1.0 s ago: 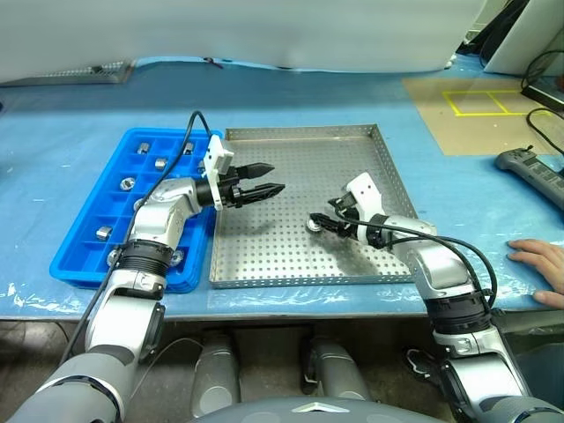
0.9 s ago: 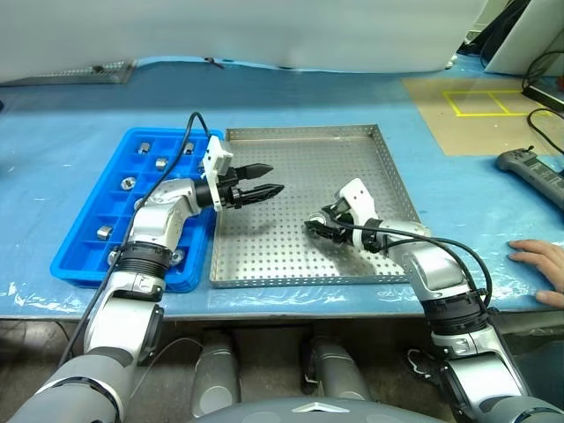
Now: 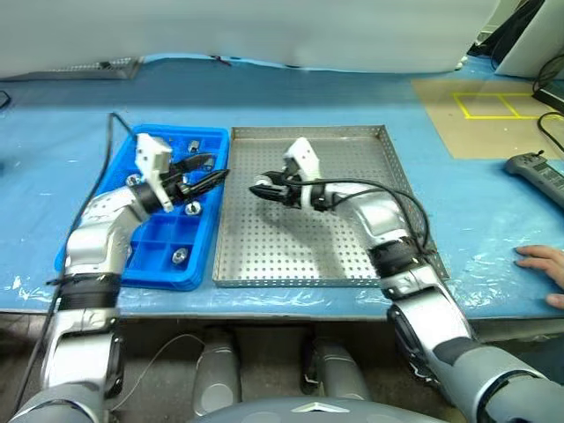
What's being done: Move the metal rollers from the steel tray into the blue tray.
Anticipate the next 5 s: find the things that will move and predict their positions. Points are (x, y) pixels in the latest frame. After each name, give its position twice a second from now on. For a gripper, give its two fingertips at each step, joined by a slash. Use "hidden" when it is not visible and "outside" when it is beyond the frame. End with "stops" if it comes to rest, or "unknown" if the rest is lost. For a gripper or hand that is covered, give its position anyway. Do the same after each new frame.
shiny metal roller: (263, 183) (215, 188) (203, 199) (198, 211) (169, 226) hidden hidden hidden hidden hidden hidden
left gripper: (230, 170)/(212, 155) (172, 173)/(147, 159) (144, 173)/(115, 162) (175, 162)/(151, 149) (257, 158)/(242, 144) (271, 171)/(254, 153) (285, 183)/(265, 162) (284, 183)/(263, 160) (282, 182)/(260, 159) (281, 187)/(259, 164) (282, 193)/(261, 170)
right gripper: (248, 189)/(262, 174) (203, 196)/(214, 178) (192, 204)/(204, 184) (210, 197)/(228, 174) (293, 169)/(318, 156) (309, 175)/(337, 160) (324, 182)/(356, 165) (318, 185)/(348, 166) (313, 187)/(342, 166) stops

